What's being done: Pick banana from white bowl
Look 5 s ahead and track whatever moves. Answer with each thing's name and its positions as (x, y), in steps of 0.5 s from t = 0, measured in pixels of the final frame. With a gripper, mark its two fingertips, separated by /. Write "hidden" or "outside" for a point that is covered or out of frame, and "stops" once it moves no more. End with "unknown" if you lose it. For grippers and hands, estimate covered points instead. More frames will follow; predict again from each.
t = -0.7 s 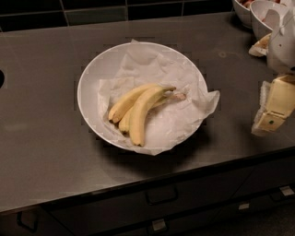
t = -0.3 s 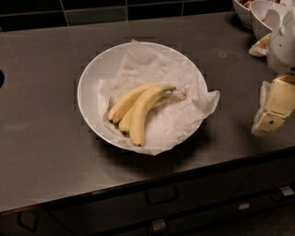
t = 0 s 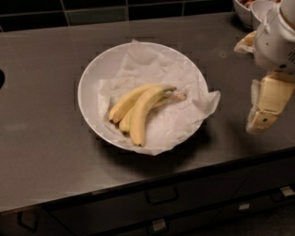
robot gripper: (236, 50)/(250, 131) (195, 47)/(229, 125) (173, 47)/(215, 121) (158, 51)/(202, 120) (141, 59)/(187, 120) (140, 74)/(182, 124) (135, 82)/(174, 126) (131, 91)/(165, 126) (131, 95)/(160, 126) (130, 98)/(157, 126) (129, 100)/(154, 126)

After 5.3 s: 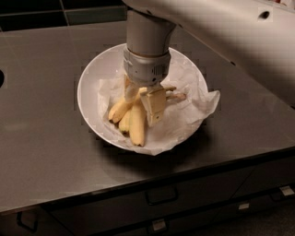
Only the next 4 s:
robot gripper: (129, 101)/(152, 126) (128, 106)/(151, 128) (128, 108)/(150, 130) (128, 109)/(147, 128) (129, 109)/(146, 126) (131, 108)/(146, 125) (133, 107)/(146, 124) (133, 103)/(146, 121) (133, 98)/(146, 118)

